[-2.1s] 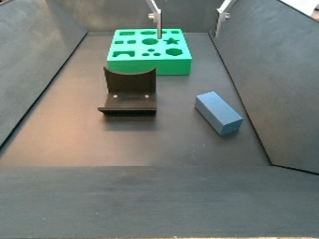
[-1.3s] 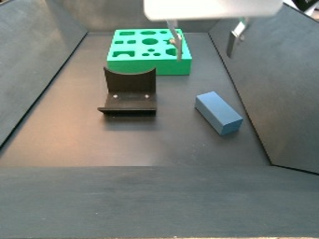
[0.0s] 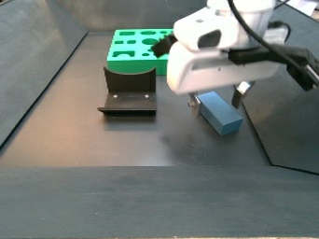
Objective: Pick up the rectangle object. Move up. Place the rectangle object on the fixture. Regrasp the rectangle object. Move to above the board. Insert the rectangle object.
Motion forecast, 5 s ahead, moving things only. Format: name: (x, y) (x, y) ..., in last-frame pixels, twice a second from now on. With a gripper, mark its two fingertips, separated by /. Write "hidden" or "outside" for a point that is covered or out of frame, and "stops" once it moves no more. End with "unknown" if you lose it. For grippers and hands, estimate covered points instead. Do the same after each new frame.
blue rectangular block: (219, 113) (219, 113) (220, 114) (221, 115) (223, 108) (229, 89) (234, 71) (237, 48) (226, 30) (203, 23) (180, 22)
gripper: (197, 114)/(231, 106) (206, 128)/(238, 118) (217, 125)/(231, 121) (218, 128)/(233, 123) (220, 121)/(235, 116) (224, 106)/(240, 102) (230, 86)/(247, 82) (239, 59)/(257, 56) (215, 40)/(236, 40) (191, 32)/(212, 35) (168, 30)/(189, 33)

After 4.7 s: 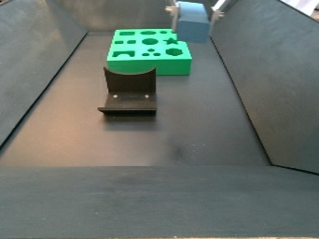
blue rectangular block: (192, 22) (172, 21) (158, 20) (141, 21) (129, 27) hidden (128, 77) (129, 85) stops
gripper: (181, 31)/(202, 33) (160, 31)/(181, 33) (145, 32)/(166, 32) (131, 31)/(152, 30) (118, 31)/(138, 30) (121, 62)/(139, 61) (122, 89)/(138, 88) (121, 96)/(137, 95) (108, 85)/(144, 84) (103, 60)/(143, 58) (103, 26)/(144, 23)

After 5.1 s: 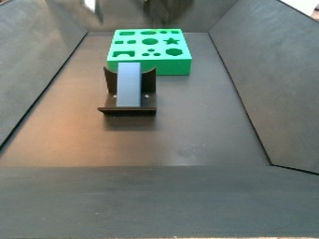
blue rectangular block: (129, 85) (129, 85) (129, 85) (129, 85) (129, 85) (129, 85) (129, 85) (129, 85) (129, 85) (130, 84) (133, 74)
gripper: (103, 16)/(145, 13) (105, 9)/(146, 5) (104, 11)/(146, 6) (104, 10)/(147, 7) (104, 8)/(149, 6) (103, 6)/(149, 4) (110, 34)/(152, 29) (113, 61)/(152, 57) (114, 78)/(150, 75) (114, 78)/(150, 75) (124, 64)/(141, 62)

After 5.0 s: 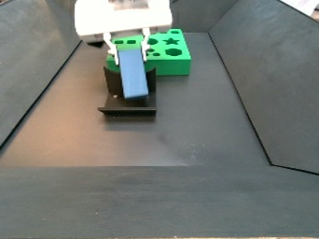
blue rectangular block: (133, 74) (132, 42) (129, 16) hidden hidden hidden hidden hidden hidden hidden hidden
gripper: (124, 64)/(141, 62) (121, 34)/(140, 32) outside outside outside outside outside outside outside outside outside

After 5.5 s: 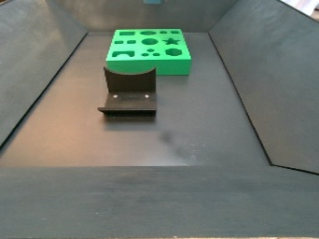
blue rectangular block: (152, 1) (148, 1) (142, 3) (136, 4) (131, 7) (128, 9) (128, 11) (127, 13) (128, 19) (128, 26) (128, 31)
gripper: outside outside outside outside outside outside/(131, 1) (120, 3)/(132, 5) (121, 6)/(133, 7) (120, 10)/(132, 11) (123, 19)/(134, 20) (122, 26)/(133, 27)

